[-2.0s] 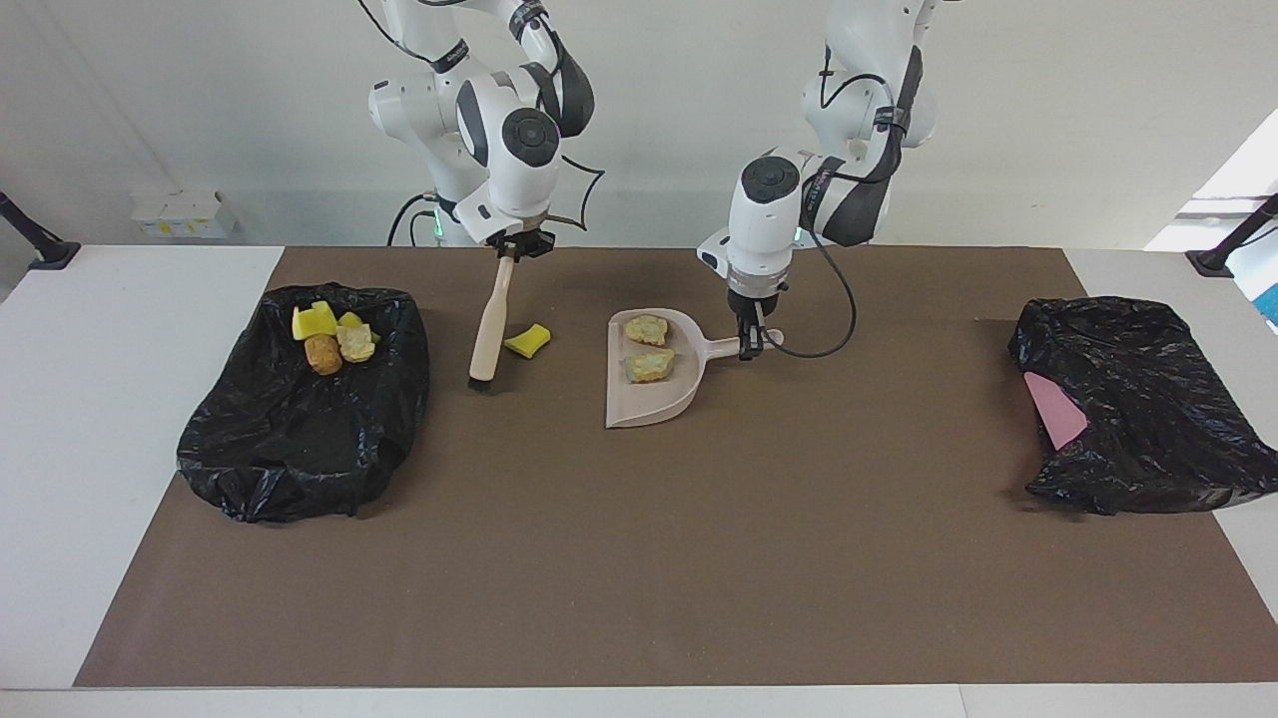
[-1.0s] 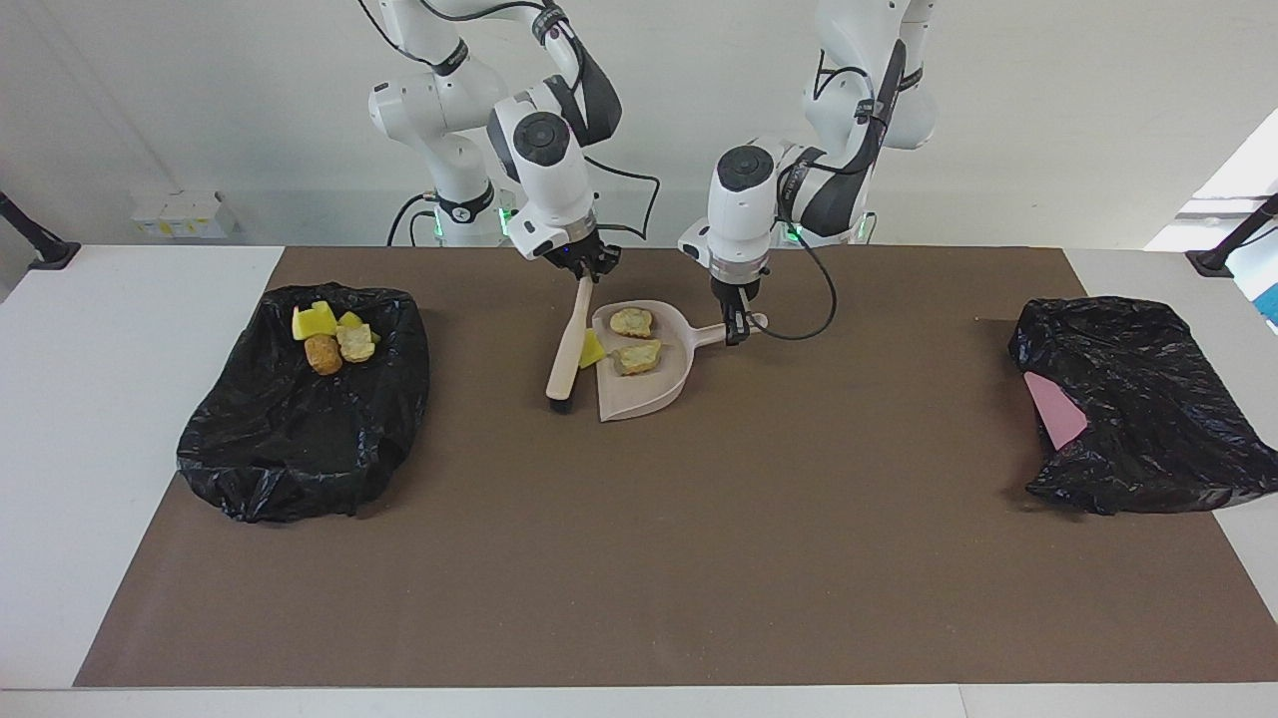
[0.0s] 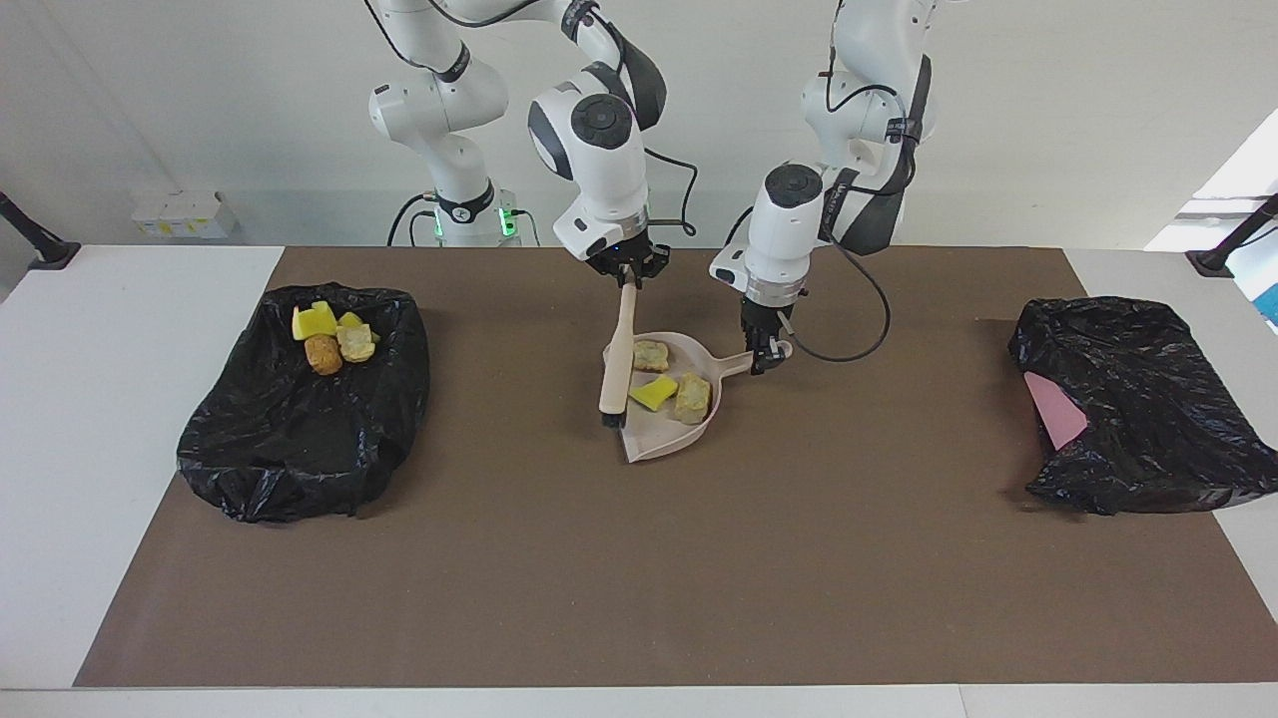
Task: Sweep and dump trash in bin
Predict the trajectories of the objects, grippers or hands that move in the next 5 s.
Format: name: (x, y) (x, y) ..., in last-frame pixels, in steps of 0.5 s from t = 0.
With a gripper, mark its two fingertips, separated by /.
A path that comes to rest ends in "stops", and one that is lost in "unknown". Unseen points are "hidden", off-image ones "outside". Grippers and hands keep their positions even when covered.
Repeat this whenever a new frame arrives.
wooden-handled brush: (619, 353) (623, 352) (636, 338) (653, 314) (673, 290) stops
pale pink dustpan: (669, 393) (701, 425) (741, 449) (799, 443) (866, 420) (972, 393) (1090, 351) (1170, 351) (1203, 372) (1238, 351) (1222, 364)
yellow sponge piece: (653, 393) (685, 423) (728, 446) (784, 439) (851, 417) (956, 393) (1075, 352) (1148, 355) (1108, 373) (1094, 373) (1094, 373)
oval bread piece: (647, 355) (676, 386) (716, 406) (769, 395) (833, 369) (938, 346) (1050, 309) (1124, 313) (1147, 341) (1156, 369) (1162, 371)
chunky bread piece: (691, 397) (726, 429) (771, 452) (830, 445) (900, 423) (1006, 400) (1127, 357) (1200, 357) (1147, 391) stops
robot's left gripper: (751, 361)/(757, 374) (779, 383)/(787, 397) (829, 410)/(838, 426) (888, 402)/(898, 419) (962, 373)/(973, 392) (1073, 356)/(1086, 374) (1204, 307)/(1218, 323) outside outside outside outside
robot's right gripper: (623, 284)/(638, 285) (614, 283)/(629, 282) (620, 277)/(635, 276) (645, 244)/(659, 244) (663, 229)/(676, 229) (665, 230)/(678, 230) (662, 231)/(679, 230) (654, 247)/(689, 247) (577, 309)/(631, 314) (472, 337)/(532, 345) (395, 283)/(463, 292)

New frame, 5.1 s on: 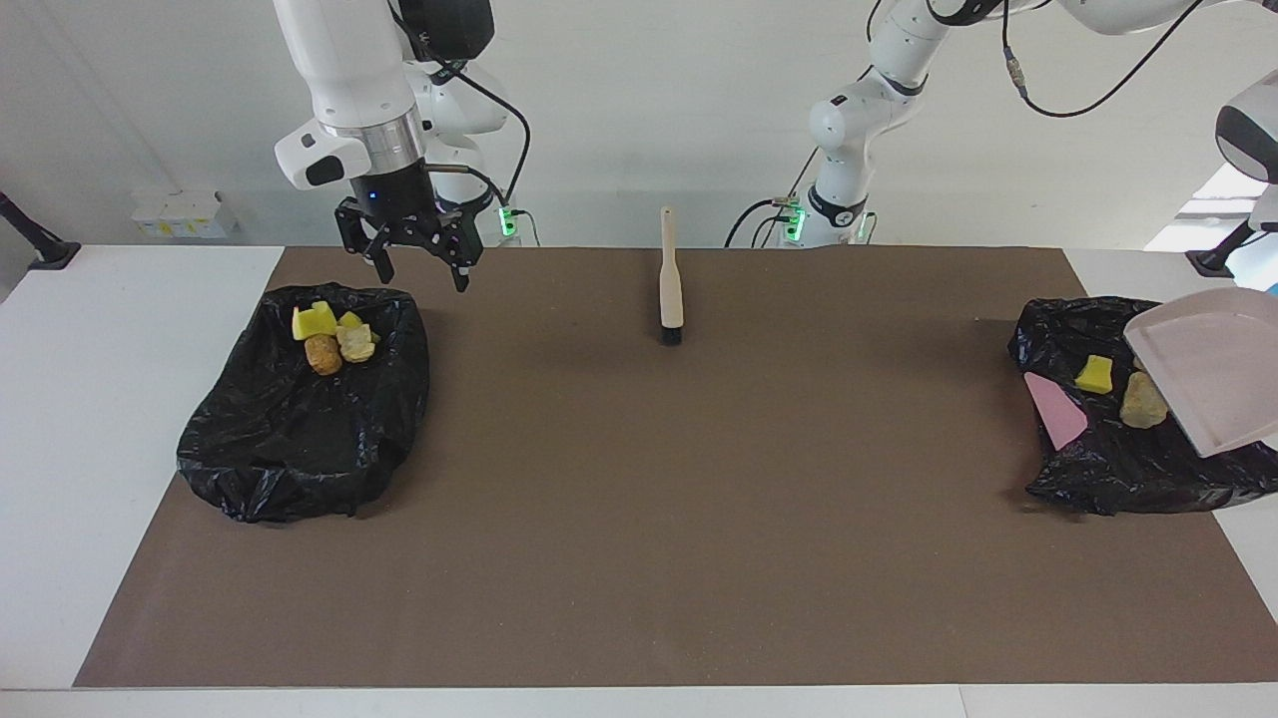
pale pink dustpan: (1218, 367) (1138, 407) (1035, 435) (924, 446) (814, 452) (718, 473) (659, 471) stops
robot's left gripper: outside (1252, 329)/(1272, 345) (1101, 345)/(1124, 358) (945, 342)/(967, 349) (826, 343)/(847, 348) (713, 381)/(732, 384) (658, 386)/(686, 388) (717, 399)/(774, 399) (837, 398)/(900, 398) (940, 345)/(1008, 350) (959, 299)/(1030, 304)
robot's right gripper: (392, 280)/(461, 288) (379, 275)/(449, 283) (352, 267)/(422, 278) (342, 257)/(411, 269) (340, 256)/(409, 268) (341, 258)/(412, 265) (330, 256)/(403, 261) stops

